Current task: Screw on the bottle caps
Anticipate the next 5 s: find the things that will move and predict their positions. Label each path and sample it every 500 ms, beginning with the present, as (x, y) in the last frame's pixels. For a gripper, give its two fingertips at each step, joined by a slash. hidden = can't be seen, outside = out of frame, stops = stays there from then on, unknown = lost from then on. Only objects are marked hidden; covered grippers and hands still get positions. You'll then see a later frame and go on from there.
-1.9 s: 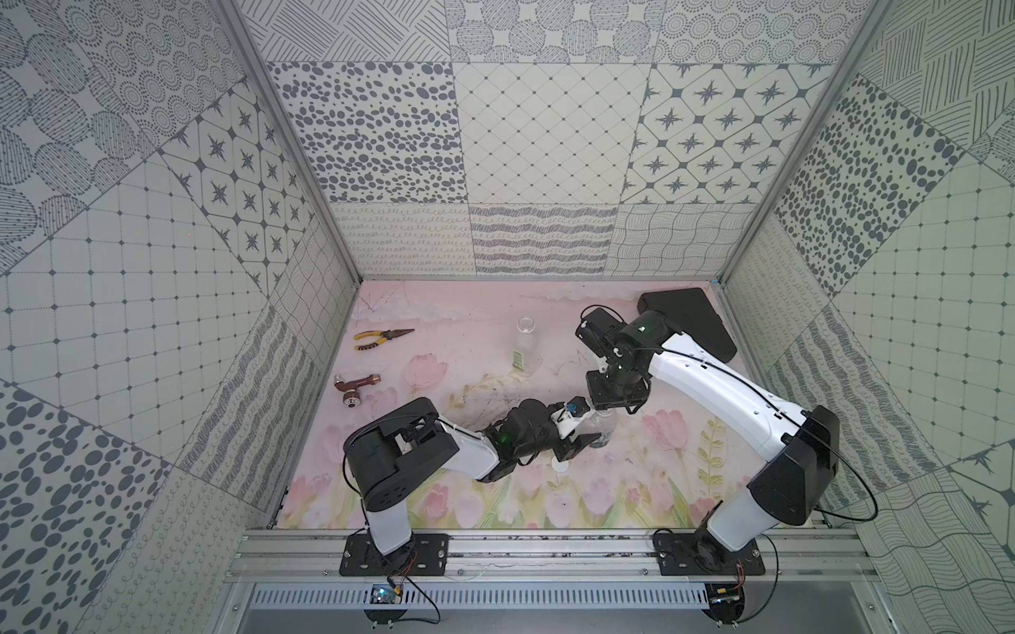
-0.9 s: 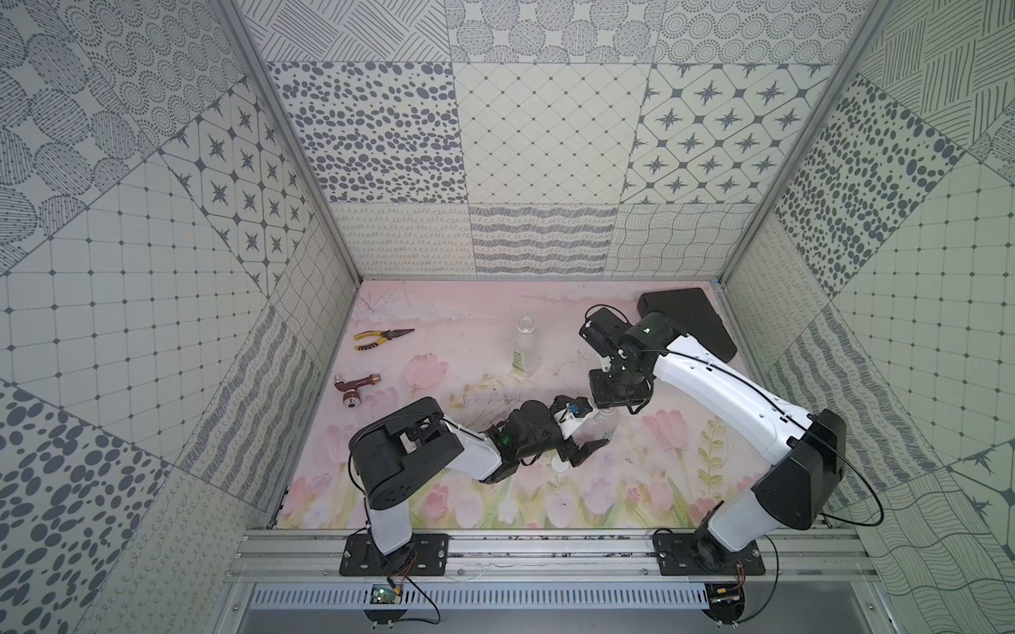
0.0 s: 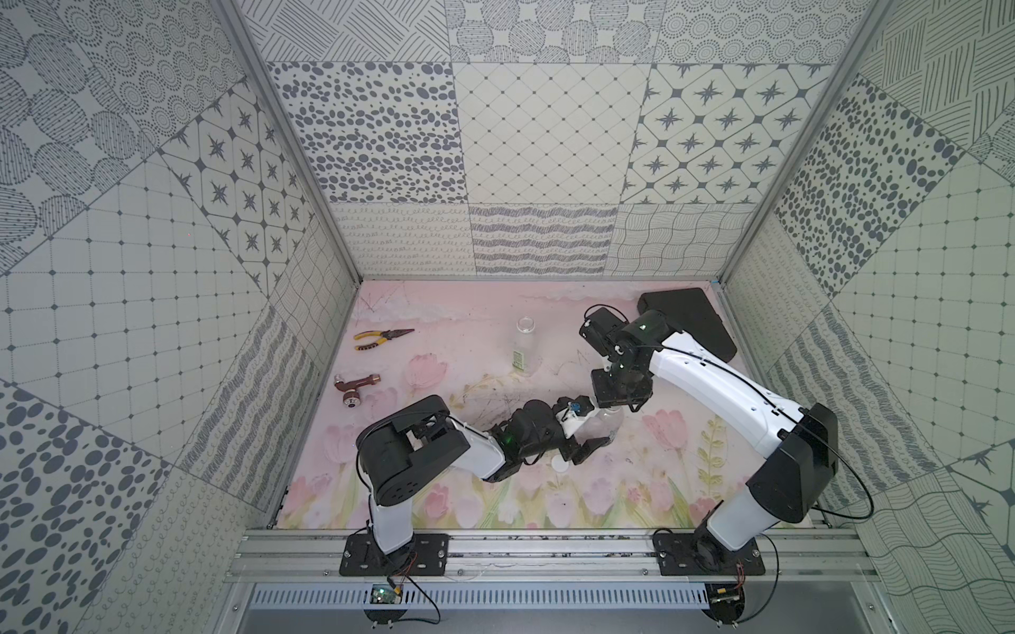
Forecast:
robot's right gripper: (601, 405)/(622, 403) (602, 409)/(626, 406) (601, 409)/(636, 404) (597, 404)/(635, 398) (604, 394)/(646, 390) (619, 385)/(663, 384) (626, 390)/(669, 391) (617, 397)/(657, 398) stops

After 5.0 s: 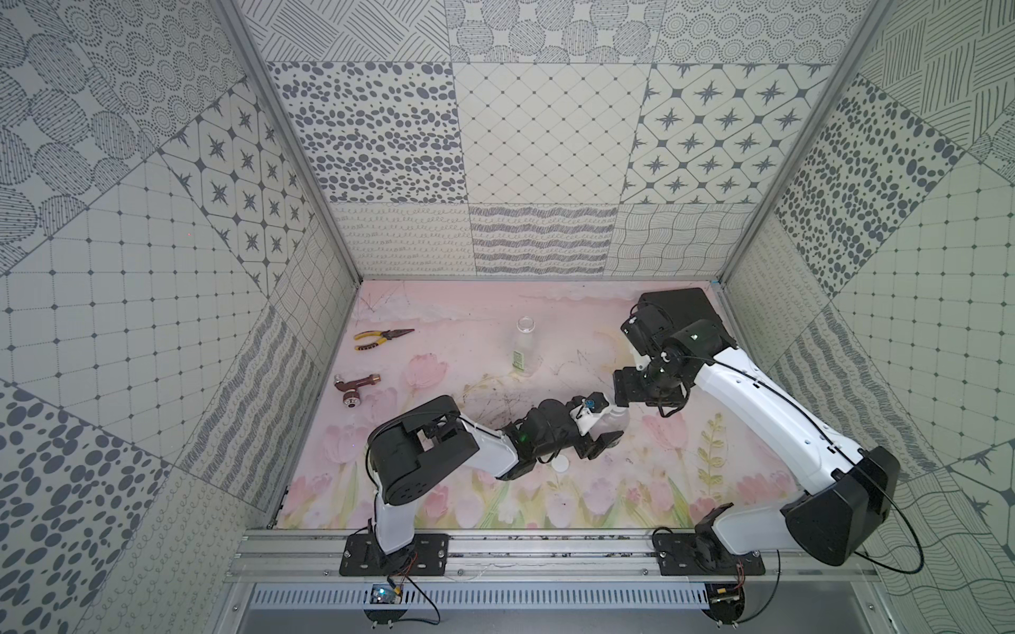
clear bottle with dark label: (611, 425) (611, 427) (612, 429) (612, 432) (611, 435) (611, 436) (611, 437) (607, 441) (603, 445) stops
white bottle cap: (620, 406) (621, 409) (622, 412) (622, 417) (620, 421) (620, 420) (620, 421) (616, 424) (610, 428) stops
robot's left gripper: (607, 408)/(622, 434) (610, 413)/(623, 440) (610, 413)/(623, 440) (611, 419)/(623, 447) (611, 421)/(621, 449) (611, 421)/(621, 449) (611, 421)/(621, 449) (606, 423)/(615, 452) (600, 426)/(607, 455) stops
robot's right gripper: (617, 401)/(653, 401) (617, 402)/(653, 403) (619, 404)/(655, 404) (617, 409)/(654, 406) (620, 415)/(656, 413) (617, 410)/(654, 409) (614, 414)/(649, 413) (618, 418)/(647, 406) (608, 425)/(628, 403) (604, 435)/(619, 414) (601, 432)/(613, 413)

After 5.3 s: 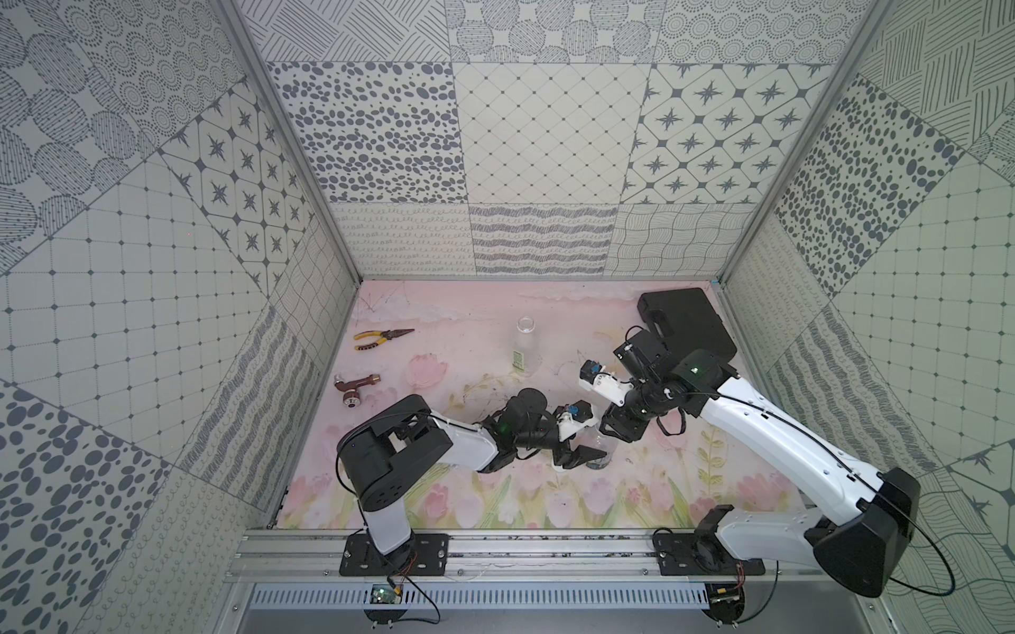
clear bottle with dark label: (599, 447) (599, 447) (593, 435) (590, 428) (590, 428) (591, 429) (592, 430) (595, 436) (589, 451) (584, 460) (582, 460)
robot's left gripper: (599, 426)/(605, 455) (599, 426)/(605, 455) (593, 416)/(603, 443) (595, 412)/(607, 437) (589, 408)/(605, 440) (595, 414)/(607, 442) (599, 422)/(607, 446) (597, 425)/(602, 451) (587, 442)/(589, 472) (580, 449)/(583, 479) (578, 451)/(581, 480)
robot's right gripper: (601, 432)/(612, 414) (600, 433)/(608, 418) (598, 422)/(613, 412) (601, 413)/(620, 412) (606, 408)/(624, 409) (605, 407)/(622, 409) (604, 403)/(631, 403) (616, 416)/(634, 394) (619, 447)/(624, 416) (613, 460)/(614, 424) (605, 460)/(606, 427)

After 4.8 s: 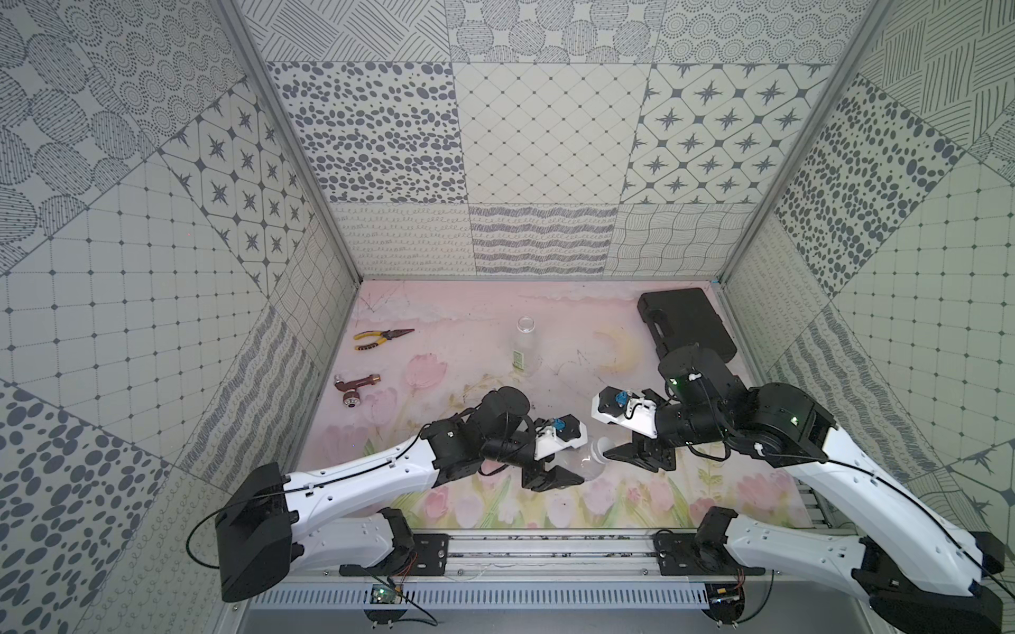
clear bottle with dark label: (582, 460) (582, 460) (582, 460) (582, 460) (576, 453) (563, 439) (569, 439) (571, 444) stops
white bottle cap: (601, 449) (601, 449) (601, 449) (601, 449) (598, 441) (582, 423) (588, 422) (591, 428) (594, 434) (596, 441) (596, 430)
robot's left gripper: (579, 451)/(581, 480) (577, 451)/(580, 481) (576, 450)/(579, 479) (576, 449)/(579, 479) (569, 442)/(574, 471) (558, 420)/(568, 447) (561, 421)/(571, 449) (569, 435)/(576, 466) stops
robot's right gripper: (605, 457)/(606, 424) (604, 461)/(605, 431) (604, 467)/(604, 437) (603, 463)/(603, 439) (594, 453)/(599, 433) (579, 427)/(593, 418) (590, 436)/(606, 412) (612, 464)/(614, 422) (600, 459)/(601, 422) (596, 459)/(597, 429) (593, 452)/(595, 429)

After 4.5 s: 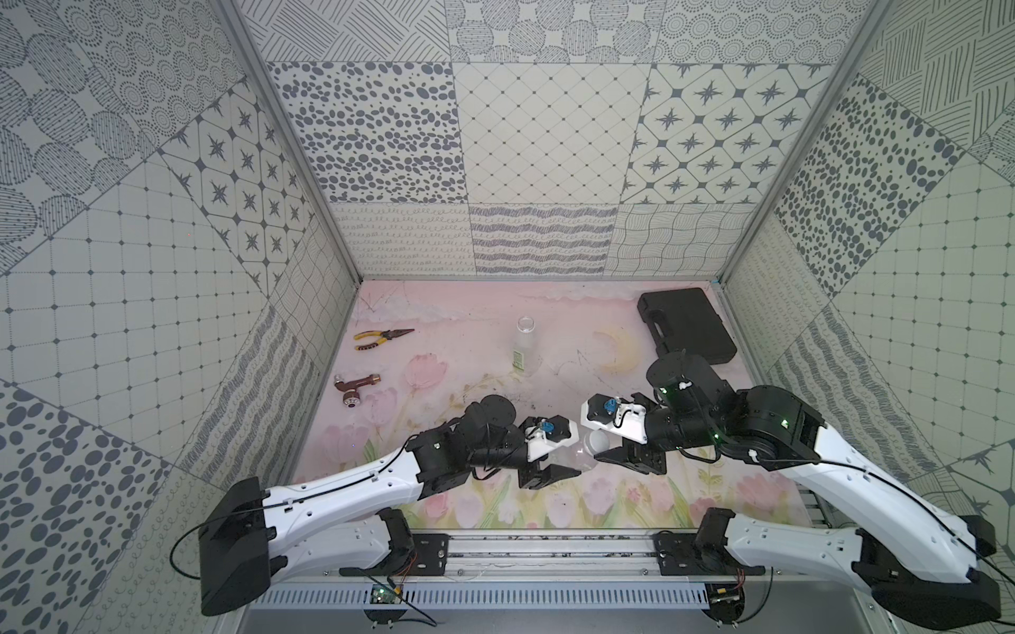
clear bottle with dark label: (576, 453) (577, 445) (578, 437) (579, 434) (577, 445) (576, 447) (571, 441) (566, 434) (565, 433) (563, 430) (566, 423)
white bottle cap: (596, 441) (596, 430) (596, 420) (596, 415) (594, 429) (591, 430) (585, 422) (577, 414) (576, 411) (574, 407) (577, 401)
robot's left gripper: (574, 441)/(579, 471) (572, 438)/(578, 468) (574, 417)/(585, 444) (577, 418)/(587, 445) (579, 435)/(586, 463) (576, 438)/(583, 466) (571, 430)/(580, 457) (566, 423)/(577, 449) (566, 421)/(577, 445) (564, 420)/(576, 444) (568, 413)/(582, 435)
robot's right gripper: (596, 459)/(597, 429) (593, 452)/(595, 429) (588, 424)/(600, 409) (596, 437)/(613, 406) (595, 450)/(605, 413) (583, 436)/(595, 408) (578, 424)/(591, 403) (568, 422)/(581, 403) (565, 420)/(578, 402) (563, 414)/(575, 399) (563, 399)/(579, 389)

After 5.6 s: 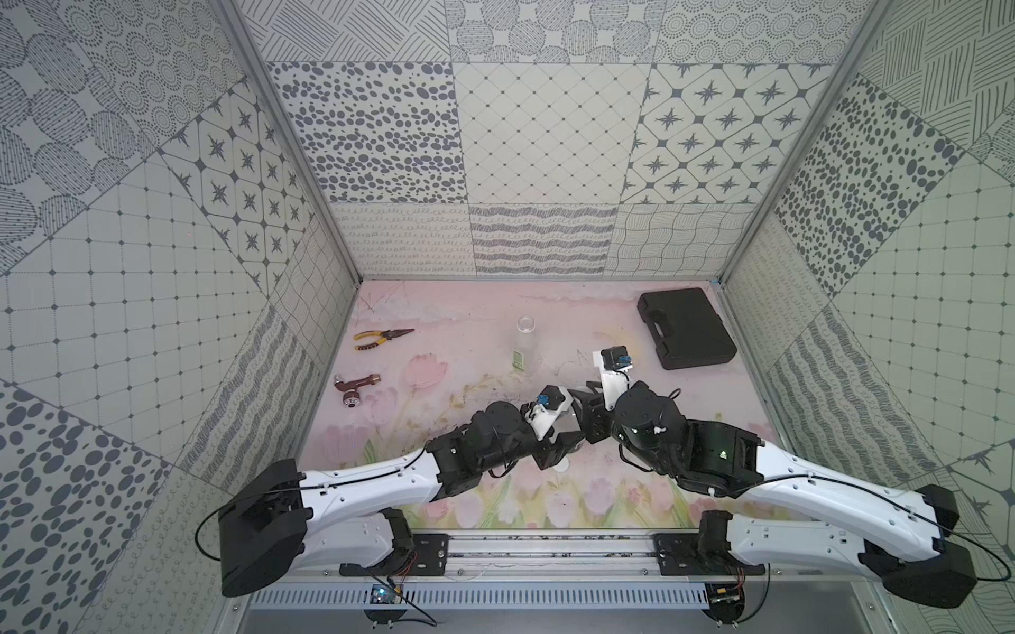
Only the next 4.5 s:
clear bottle with dark label: (566, 423) (566, 423) (573, 399) (580, 374) (582, 352) stops
white bottle cap: (580, 399) (579, 399) hidden hidden hidden hidden hidden (576, 328) stops
robot's left gripper: (570, 411)/(585, 433) (566, 408)/(585, 435) (547, 390)/(578, 424) (494, 383)/(532, 405) (455, 391)/(497, 401) (446, 394)/(488, 401) (446, 394)/(488, 401) (443, 393)/(485, 398) (437, 386)/(480, 390) (431, 371)/(478, 375)
robot's right gripper: (567, 392)/(585, 386) (565, 394)/(583, 387) (590, 389)/(608, 381) (590, 351)/(608, 346) (571, 322)/(587, 318) (572, 316)/(588, 312) (572, 318)/(591, 314) (571, 318)/(596, 311) (589, 303)/(622, 296) (653, 315)/(695, 312)

